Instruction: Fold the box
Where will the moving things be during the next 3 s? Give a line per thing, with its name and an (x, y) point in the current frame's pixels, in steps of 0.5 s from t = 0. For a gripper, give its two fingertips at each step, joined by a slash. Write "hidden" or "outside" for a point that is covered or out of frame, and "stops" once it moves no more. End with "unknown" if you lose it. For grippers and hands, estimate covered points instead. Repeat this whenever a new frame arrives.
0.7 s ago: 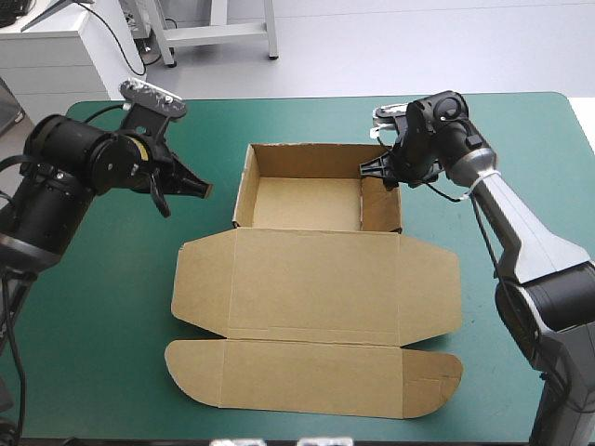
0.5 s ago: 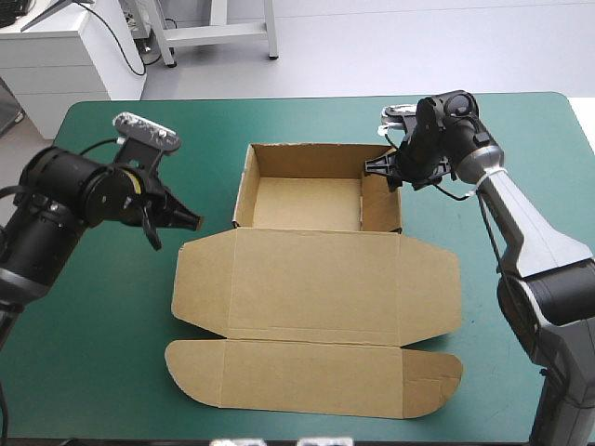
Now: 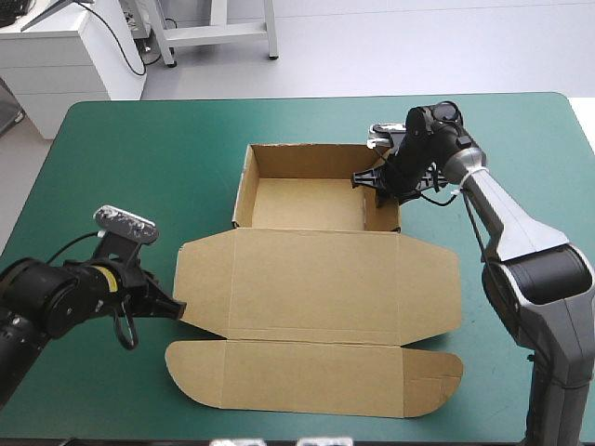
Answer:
open brown cardboard box: (316, 279) (337, 276) (397, 263) (491, 248) (504, 258) (514, 266) (514, 266)
left gripper: (185, 305)/(180, 317) (161, 363)/(157, 376) (145, 401)/(140, 416) (143, 406)/(137, 421) (147, 406)/(142, 421) (150, 406)/(146, 421) (153, 407)/(149, 422)
right gripper: (379, 206)/(400, 203) (401, 200)/(413, 197) (471, 188)/(478, 186) (585, 178)/(592, 178) (590, 172)/(593, 174) (578, 194)/(579, 198) (482, 347)/(484, 360)

